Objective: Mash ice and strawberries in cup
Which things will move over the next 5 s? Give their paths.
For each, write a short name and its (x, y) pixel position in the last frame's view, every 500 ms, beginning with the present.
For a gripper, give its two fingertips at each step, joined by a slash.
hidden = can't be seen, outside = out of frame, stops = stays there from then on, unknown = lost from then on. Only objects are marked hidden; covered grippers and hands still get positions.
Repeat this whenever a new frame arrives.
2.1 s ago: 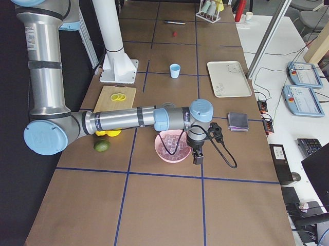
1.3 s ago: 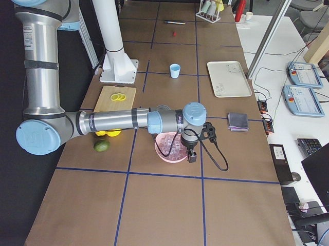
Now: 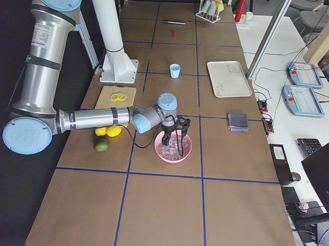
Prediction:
clear ice cube: (168, 145) (168, 145) (169, 141) (170, 125) (171, 95) (172, 65) hidden hidden hidden hidden hidden
robot's right gripper: (172, 132)/(167, 144) (172, 136)/(168, 146) (171, 139)/(170, 143) (175, 121)/(174, 124) (179, 76)/(178, 79) (175, 61)/(174, 63) (174, 62)/(173, 64) (176, 61)/(173, 66) (181, 61)/(175, 72) (183, 92)/(180, 104) (179, 123)/(180, 135)

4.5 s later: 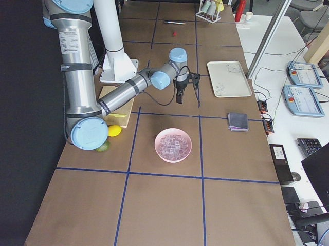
clear ice cube: (179, 151) (179, 151) (179, 151) (179, 151) (179, 151) (180, 151) (181, 142) (182, 121) (183, 100) (180, 84) (175, 73)
robot's right gripper: (183, 91)/(180, 103) (179, 122)/(180, 135) (178, 137)/(180, 150) (177, 142)/(178, 155) (175, 141)/(177, 153) (176, 140)/(177, 151) (178, 140)/(179, 150) (180, 140)/(180, 143) (185, 107)/(185, 110) (180, 70)/(179, 72) (174, 63)/(173, 65)

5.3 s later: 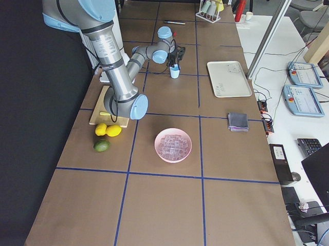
clear ice cube: (172, 154) (172, 154) (172, 154) (172, 154) (172, 154) (172, 154) (172, 154) (172, 154) (174, 148) (177, 134) (180, 114)
robot's right gripper: (174, 64)/(173, 67) (175, 62)/(172, 68) (180, 62)/(176, 72) (183, 89)/(181, 101) (176, 125)/(176, 138) (171, 137)/(170, 151) (173, 139)/(172, 153) (172, 141)/(171, 154) (172, 142)/(171, 153) (173, 145)/(173, 148) (181, 108)/(181, 111)

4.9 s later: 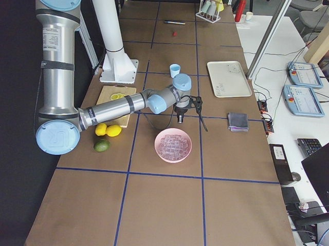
clear ice cube: (180, 122) (179, 79) (177, 69) (174, 64) hidden hidden hidden hidden hidden hidden hidden
robot's left gripper: outside outside outside outside/(183, 2) (184, 8)/(183, 11) (182, 14)/(181, 18) (180, 23)/(178, 27) (176, 30)/(174, 34) (174, 31)/(173, 36) (173, 33)/(173, 36) (173, 34)/(173, 36)
robot's right gripper: (180, 117)/(180, 120) (180, 73)/(179, 76) (179, 61)/(178, 63) (177, 62)/(176, 65) (175, 64)/(174, 67) (180, 58)/(176, 66) (190, 59)/(184, 70) (191, 63)/(186, 74) stops

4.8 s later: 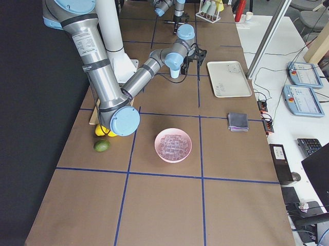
red strawberry: (175, 34) (175, 41) (176, 49) hidden hidden hidden hidden hidden hidden hidden hidden
robot's left gripper: (173, 34)/(173, 36) (175, 35)/(175, 37) (174, 50)/(175, 51) (172, 60)/(173, 61) (174, 64)/(175, 65) (178, 52)/(181, 56) (181, 30)/(181, 35) (179, 20)/(178, 25) (180, 20)/(179, 25) (178, 21)/(177, 25) (177, 22)/(176, 26)
robot's right gripper: (191, 62)/(185, 74) (194, 62)/(189, 75) (199, 73)/(194, 87) (198, 77)/(193, 91) (198, 78)/(193, 92) (197, 80)/(192, 94) (194, 88)/(191, 102) (191, 91)/(189, 106) stops

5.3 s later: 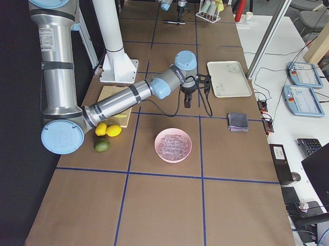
metal muddler with black tip: (175, 23) (181, 23) (185, 26) (187, 33) (181, 39) (175, 45) (176, 53) (177, 53) (178, 52) (181, 47) (192, 36)
robot's left gripper: (176, 24)/(176, 26) (180, 26)/(180, 27) (190, 24)/(189, 25) (191, 33)/(189, 33) (185, 39)/(182, 40) (178, 42)/(175, 43) (179, 50)/(176, 51) (180, 56)/(177, 58) (180, 56)/(177, 58) (184, 42)/(181, 44) (194, 32)/(192, 34)
robot's right gripper: (191, 91)/(189, 106) (191, 91)/(189, 106) (190, 91)/(188, 106) (189, 92)/(187, 107) (188, 96)/(185, 110) (187, 97)/(184, 112) stops

